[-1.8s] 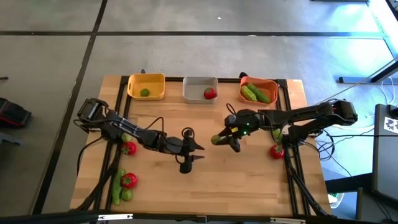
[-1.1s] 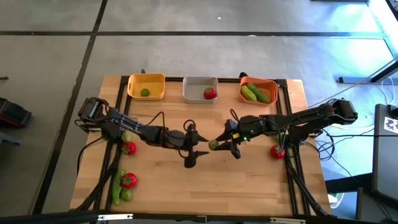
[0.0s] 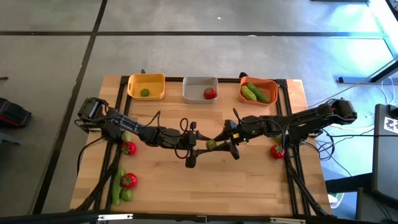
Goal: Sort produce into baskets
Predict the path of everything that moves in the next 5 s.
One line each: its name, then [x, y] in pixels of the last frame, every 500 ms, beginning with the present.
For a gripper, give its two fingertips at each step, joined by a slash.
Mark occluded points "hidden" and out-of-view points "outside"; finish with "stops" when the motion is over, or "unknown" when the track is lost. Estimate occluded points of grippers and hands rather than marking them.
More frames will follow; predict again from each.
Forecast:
green lime: [211, 145] [200, 137] [176, 111] [159, 98] hidden hidden hidden hidden [154, 91] stops
robot's left gripper: [213, 141]/[213, 149] [200, 133]/[200, 142] [175, 107]/[179, 114] [156, 92]/[162, 97] [150, 82]/[157, 85] [151, 86]/[158, 90] [151, 85]/[159, 91] [161, 100]/[168, 107] [167, 133]/[169, 142] [145, 145]/[148, 156] [133, 145]/[136, 156]
robot's right gripper: [213, 146]/[212, 141] [218, 151]/[218, 142] [224, 146]/[227, 137] stops

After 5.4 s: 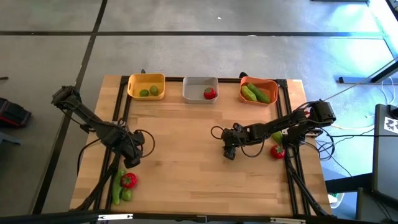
red tomato: hidden hidden hidden [125, 152] [125, 152] hidden hidden hidden [195, 101] [192, 87] [191, 86]
robot's left gripper: [132, 144]/[135, 154] [131, 145]/[134, 160] [131, 145]/[134, 160] [129, 145]/[130, 158] [128, 147]/[125, 160] [131, 149]/[129, 159] [150, 146]/[150, 157] [178, 127]/[180, 138] [194, 97]/[199, 106] [190, 80]/[196, 87] [186, 82]/[193, 90]
robot's right gripper: [223, 147]/[226, 139] [222, 147]/[225, 139] [222, 147]/[225, 138] [222, 147]/[225, 139] [222, 147]/[225, 139] [224, 153]/[227, 145] [228, 154]/[230, 145] [227, 151]/[229, 143] [224, 151]/[226, 142] stops

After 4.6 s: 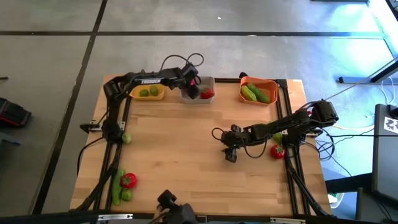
red tomato: [129, 180] [129, 180] [129, 180] [129, 180] [129, 180] hidden [129, 181] [129, 183] [135, 183] [150, 165] [169, 129]
robot's left gripper: [187, 82]/[193, 88] [186, 82]/[193, 90] [179, 90]/[184, 102] [160, 126]/[163, 140] [141, 163]/[144, 179] [132, 175]/[134, 191] [127, 177]/[129, 192] [125, 176]/[127, 191] [132, 177]/[134, 189] [151, 166]/[154, 177] [170, 131]/[177, 140]
robot's right gripper: [222, 151]/[225, 142] [223, 151]/[224, 142] [223, 151]/[224, 142] [222, 150]/[224, 141] [222, 149]/[224, 140] [222, 149]/[224, 141] [222, 149]/[224, 141] [223, 150]/[225, 141] [222, 149]/[225, 140] [221, 149]/[224, 140] [215, 147]/[217, 138]

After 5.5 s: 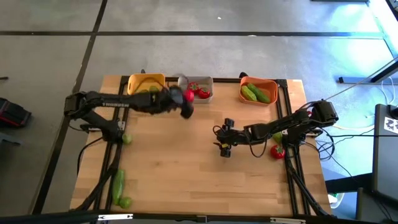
red tomato: [187, 95] [184, 85] [185, 88] [186, 93] stops
robot's left gripper: [183, 96]/[191, 102] [180, 86]/[188, 90] [180, 88]/[189, 93] [181, 86]/[189, 93] [177, 101]/[183, 112] [153, 126]/[158, 138] [132, 132]/[136, 144] [127, 131]/[128, 143] [126, 133]/[126, 144] [131, 134]/[130, 142] [144, 117]/[146, 125]

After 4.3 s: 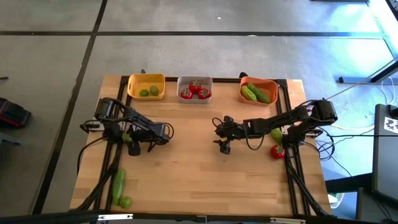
pale green lime: [126, 138] hidden hidden hidden hidden hidden [149, 94] stops
robot's left gripper: [127, 135]/[126, 143] [141, 126]/[141, 134] [145, 100]/[149, 107] [147, 83]/[153, 88] [145, 84]/[153, 89] [153, 87]/[161, 94] [167, 112]/[172, 121] [176, 138]/[179, 149] [165, 163]/[168, 175] [143, 172]/[149, 183] [133, 175]/[141, 185]

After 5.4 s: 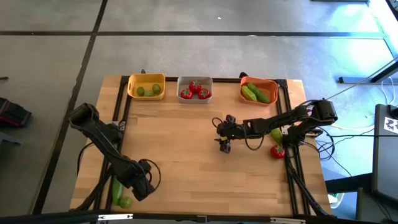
long green cucumber: [118, 187] [118, 187] [120, 187] [122, 186] [129, 182] [147, 169] [164, 159] [180, 151] [193, 144] [200, 139] [209, 129]
robot's left gripper: [129, 178]/[137, 188] [116, 179]/[125, 188] [118, 179]/[126, 188] [126, 177]/[130, 184] [133, 174]/[135, 180] [153, 163]/[155, 169] [171, 146]/[173, 153] [181, 143]/[184, 150] [195, 137]/[197, 144] [201, 131]/[204, 139] [201, 129]/[205, 139]
robot's right gripper: [215, 139]/[217, 130] [215, 139]/[217, 130] [215, 139]/[217, 130] [215, 138]/[217, 129] [215, 138]/[217, 129] [216, 138]/[217, 129] [213, 140]/[214, 131] [203, 146]/[203, 133] [200, 147]/[200, 133] [200, 146]/[200, 136] [201, 143]/[201, 138]

